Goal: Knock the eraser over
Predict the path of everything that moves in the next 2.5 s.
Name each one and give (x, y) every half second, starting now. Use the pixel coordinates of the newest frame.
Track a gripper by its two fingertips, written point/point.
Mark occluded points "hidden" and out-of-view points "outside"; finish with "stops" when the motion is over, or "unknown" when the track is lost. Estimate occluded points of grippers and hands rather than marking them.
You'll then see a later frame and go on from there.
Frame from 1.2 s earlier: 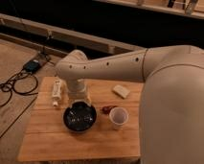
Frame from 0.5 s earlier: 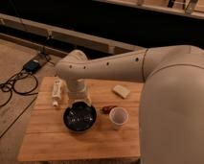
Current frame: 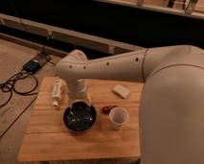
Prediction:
robot's right gripper: (72, 108)/(91, 106) (72, 108)/(91, 106) (72, 108)/(91, 106) (73, 102)/(91, 99) (73, 97)/(89, 93) (74, 90)/(89, 86)

